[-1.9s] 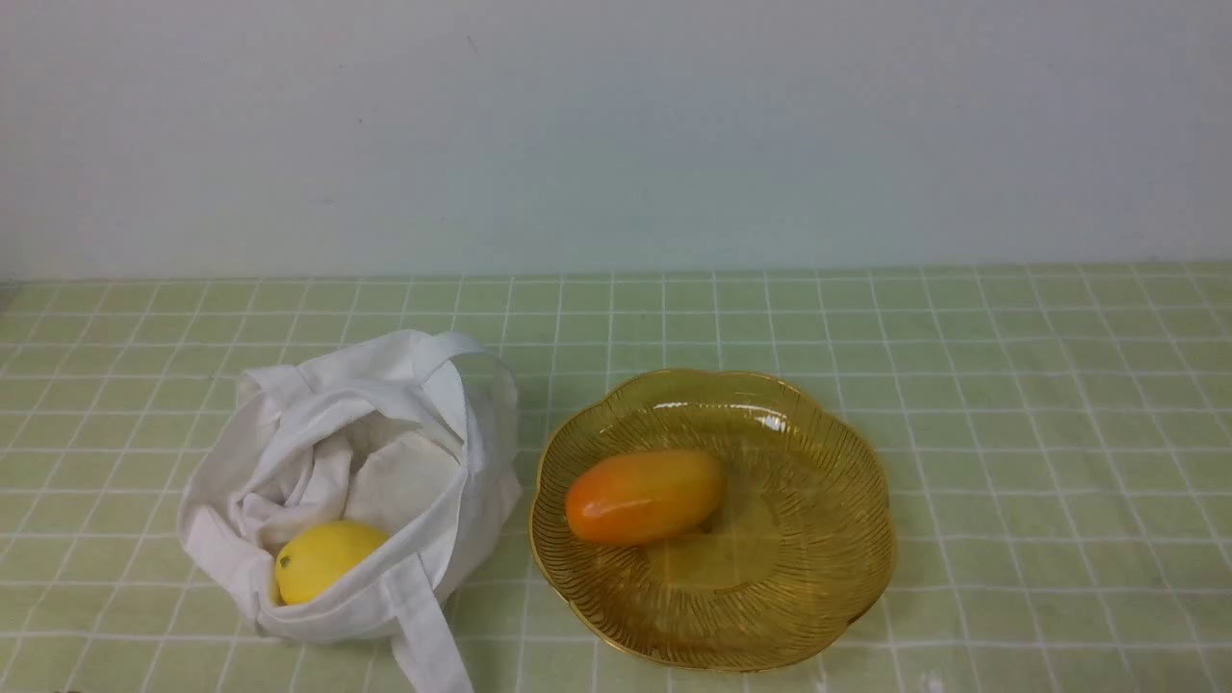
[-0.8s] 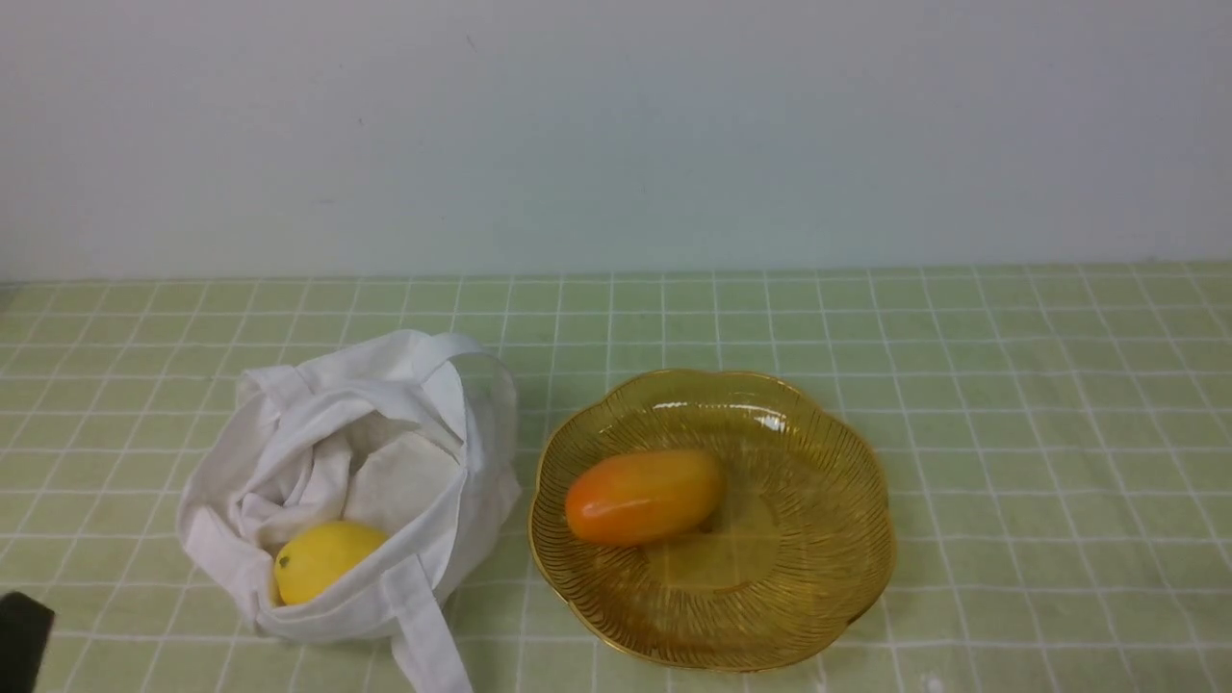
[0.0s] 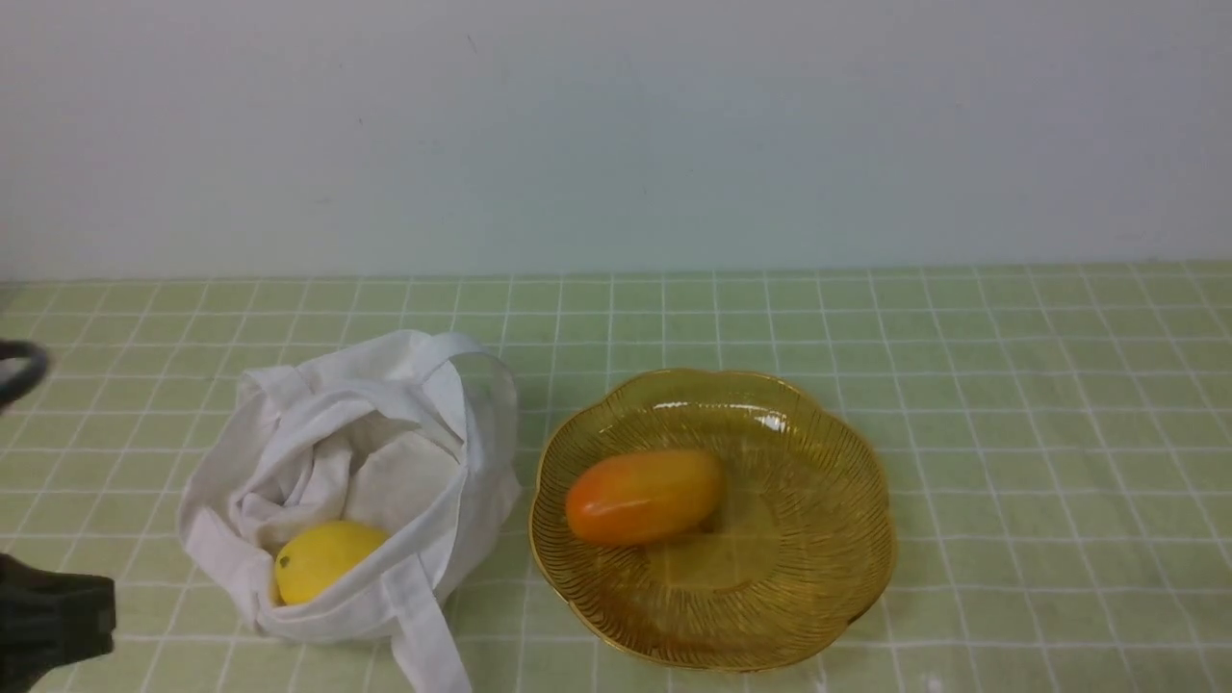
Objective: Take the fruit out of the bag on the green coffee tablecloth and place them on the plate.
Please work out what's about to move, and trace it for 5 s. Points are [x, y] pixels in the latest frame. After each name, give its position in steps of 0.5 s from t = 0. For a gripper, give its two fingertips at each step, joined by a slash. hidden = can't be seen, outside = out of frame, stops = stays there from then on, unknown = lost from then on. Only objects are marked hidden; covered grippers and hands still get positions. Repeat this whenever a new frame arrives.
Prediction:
yellow lemon: [333, 566] [333, 566] [333, 566] [333, 568] [336, 574] [331, 542] [329, 525] [329, 518] [329, 532] [325, 547] [334, 570]
robot's left gripper: [98, 604]/[98, 604] [226, 544]/[227, 544] [268, 514]/[329, 533] [289, 536]/[359, 551] [303, 554]/[358, 564] [293, 524]/[350, 536] [286, 507]/[343, 520] [285, 491]/[348, 498] [289, 489]/[353, 489] [291, 523]/[354, 526] [299, 583]/[358, 587]

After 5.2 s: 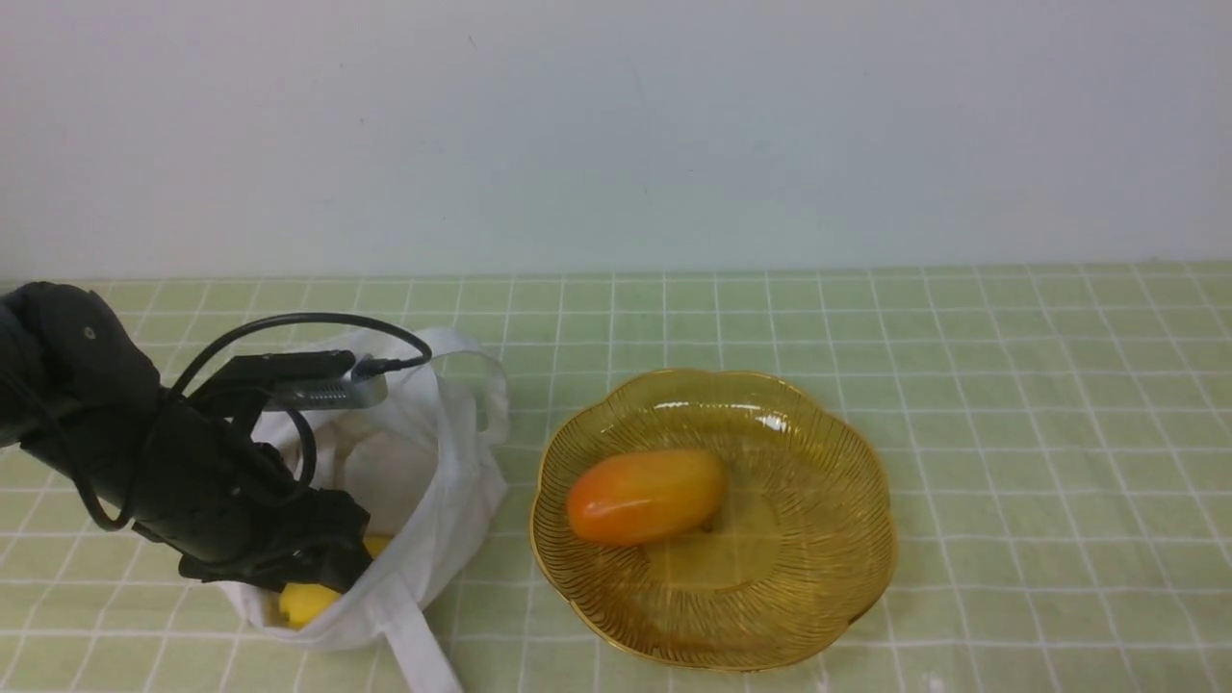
yellow lemon: [337, 579] [375, 508] [549, 425] [687, 552] [676, 570] stops
robot's left gripper: [300, 583]/[358, 586] [269, 496]/[331, 504] [481, 411]/[541, 430] [644, 532]/[699, 561] [626, 486]/[710, 531] [373, 295]/[373, 295] outside [3, 436]/[3, 436] [83, 687]/[83, 687] outside outside

